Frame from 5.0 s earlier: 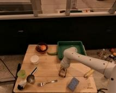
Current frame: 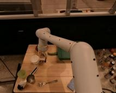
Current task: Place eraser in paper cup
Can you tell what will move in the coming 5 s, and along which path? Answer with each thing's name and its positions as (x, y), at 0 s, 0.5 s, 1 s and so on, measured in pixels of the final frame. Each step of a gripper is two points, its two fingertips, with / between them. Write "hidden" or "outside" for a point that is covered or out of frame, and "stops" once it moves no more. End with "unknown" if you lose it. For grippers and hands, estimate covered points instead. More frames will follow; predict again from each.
whiteboard eraser: (43, 58) (42, 58) (42, 58) (42, 57) (42, 57) (41, 57) (41, 57) (41, 57) (40, 56) (38, 56) (36, 57)
robot's right gripper: (43, 58)/(42, 58) (42, 58)/(41, 58) (41, 58)/(40, 58) (42, 58)/(40, 58) (44, 59)/(39, 58) (45, 59)/(39, 57) (45, 59)/(39, 57) (44, 58)/(40, 57) (41, 57)/(40, 57) (38, 57)/(37, 57) (36, 58)/(35, 58)

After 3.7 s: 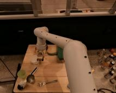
whiteboard eraser: (40, 56) (39, 56) (38, 57) (35, 58) (34, 58) (33, 58) (33, 58) stops
robot's right gripper: (42, 58)/(40, 57) (40, 57)/(39, 57) (37, 58)/(36, 58) (35, 59)/(34, 59) (36, 59)/(30, 59) (39, 59)/(27, 58) (39, 59)/(26, 58) (40, 58)/(27, 57) (40, 56)/(27, 55) stops

